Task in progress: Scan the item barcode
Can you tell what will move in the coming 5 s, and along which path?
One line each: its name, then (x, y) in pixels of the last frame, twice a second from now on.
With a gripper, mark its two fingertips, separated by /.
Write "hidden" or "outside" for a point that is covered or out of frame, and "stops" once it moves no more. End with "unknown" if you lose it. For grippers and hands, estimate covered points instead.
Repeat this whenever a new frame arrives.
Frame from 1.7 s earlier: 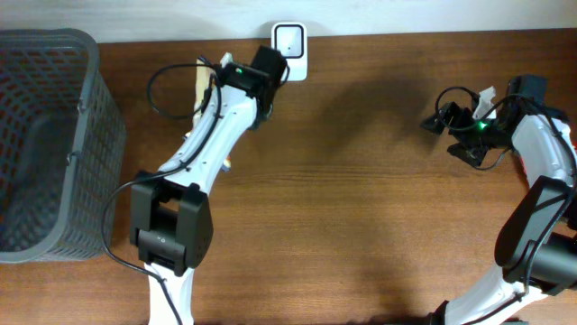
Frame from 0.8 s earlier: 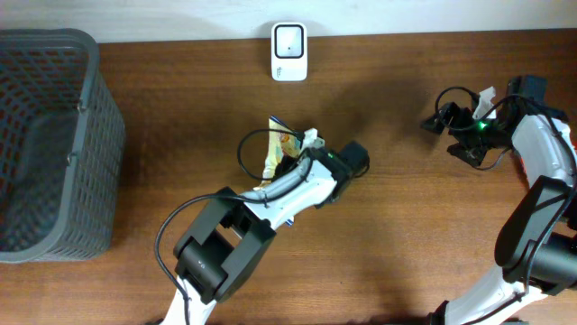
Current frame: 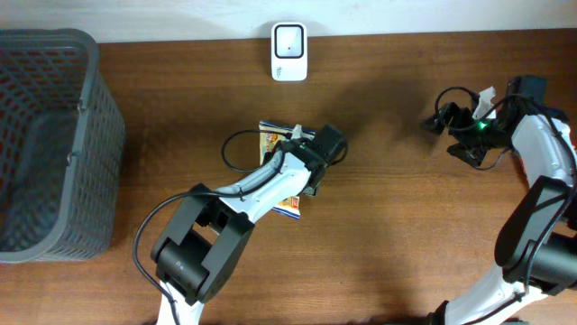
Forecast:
pale yellow snack bag: (282, 169) (282, 169) (284, 167) (327, 164) (343, 160) (296, 160) (298, 163) (294, 162) (294, 170) (293, 180) (285, 174)
robot's left gripper: (266, 170)/(300, 179) (266, 158)/(305, 170) (277, 175)/(298, 183) (347, 158)/(347, 158) (341, 159)/(341, 159) (265, 151)/(280, 149) (293, 180)/(297, 181) (286, 137)/(286, 137) (302, 176)/(302, 176) (281, 195)/(281, 195) (258, 202)/(258, 202)

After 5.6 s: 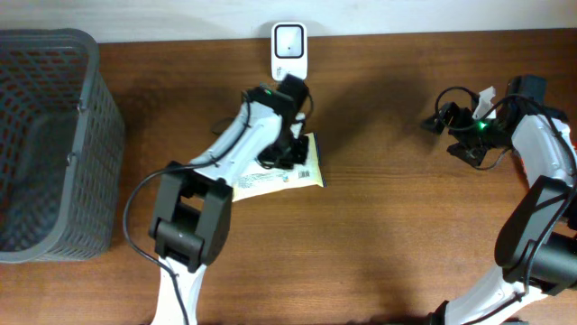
pale yellow snack bag: (276, 166) (291, 169) (293, 172) (290, 149) stops
robot's left gripper: (293, 169)/(293, 169) (328, 175)/(328, 176) (280, 185)/(280, 185) (297, 176)/(297, 176) (277, 156)/(286, 157) (210, 77)/(260, 75) (184, 85)/(235, 81) stops
robot's right gripper: (423, 124)/(448, 147) (423, 124)/(448, 147) (423, 124)/(448, 147) (423, 124)/(448, 147) (423, 124)/(448, 147) (423, 125)/(448, 147) (423, 124)/(448, 147) (388, 123)/(412, 142) (344, 123)/(378, 132) stops

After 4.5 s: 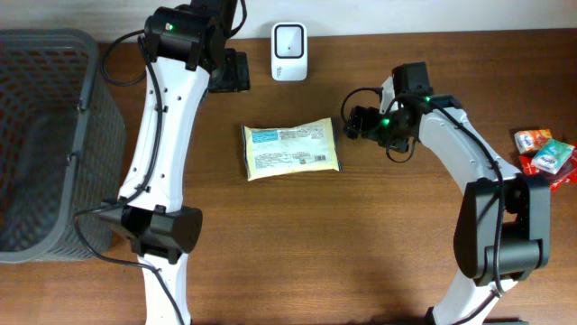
pale yellow snack bag: (290, 149) (290, 149) (290, 149) (290, 149) (298, 150) (403, 127) (450, 114) (367, 146) (367, 145) (360, 126) (321, 68)
robot's right gripper: (345, 130)/(379, 139) (345, 126)/(378, 136) (343, 131)/(377, 140) (319, 139)/(349, 145) (321, 145)/(321, 145) (435, 103)/(435, 103) (463, 92)/(463, 93) (312, 129)/(355, 122) (377, 137)/(399, 112) (373, 134)/(373, 134) (334, 64)/(334, 64)

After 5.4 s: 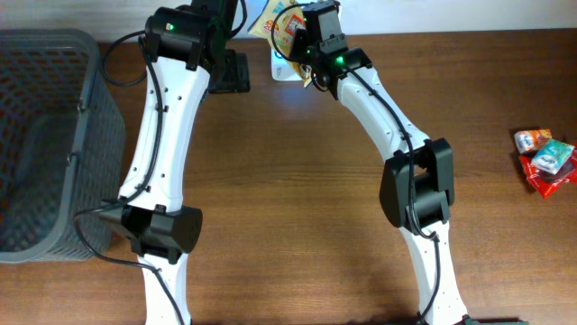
pale yellow snack bag: (290, 36) (415, 36) (530, 116) (523, 111) stops
robot's left gripper: (184, 85)/(234, 82) (184, 85)/(234, 82) (184, 85)/(234, 82) (184, 85)/(234, 82) (184, 86)/(234, 82) (184, 86)/(234, 82) (184, 86)/(234, 83) (184, 86)/(234, 83) (184, 86)/(234, 83) (183, 88)/(234, 86) (175, 95)/(233, 89)
robot's right gripper: (306, 42)/(307, 42) (423, 33)/(423, 33) (542, 109)/(572, 141) (508, 132)/(552, 171) (432, 195)/(478, 225) (395, 180)/(439, 175) (394, 196)/(440, 187) (396, 201)/(443, 192) (401, 199)/(448, 193) stops

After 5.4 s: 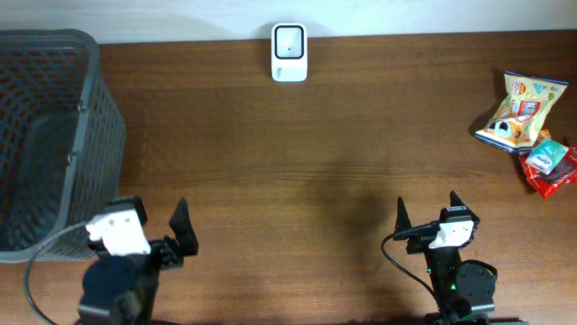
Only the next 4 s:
robot's left gripper: (126, 207)/(181, 197) (108, 222)/(160, 207) (135, 211)/(181, 202) stops

